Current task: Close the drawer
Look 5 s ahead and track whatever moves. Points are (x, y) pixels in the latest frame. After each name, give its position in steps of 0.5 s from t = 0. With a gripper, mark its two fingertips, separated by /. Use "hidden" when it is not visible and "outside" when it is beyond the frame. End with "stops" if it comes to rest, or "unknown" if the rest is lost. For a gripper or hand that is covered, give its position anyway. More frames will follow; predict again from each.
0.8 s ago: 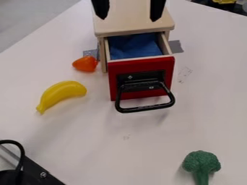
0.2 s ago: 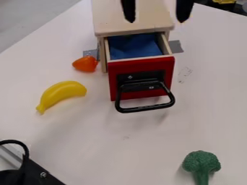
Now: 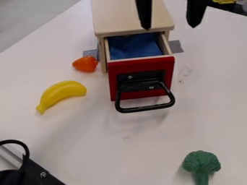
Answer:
red drawer with black handle: (140, 70) (140, 70) (140, 70) (140, 68) (140, 67) (140, 67) (139, 62) (137, 56) (136, 53) stops
black robot gripper: (147, 29)/(193, 27) (141, 49)/(182, 47) (136, 70)/(170, 66) (132, 74)/(162, 69) (131, 51)/(162, 45) (125, 45)/(160, 39) (127, 47)/(159, 41) (131, 49)/(159, 44) (135, 46)/(161, 42) (120, 51)/(151, 47) (109, 26)/(152, 17)

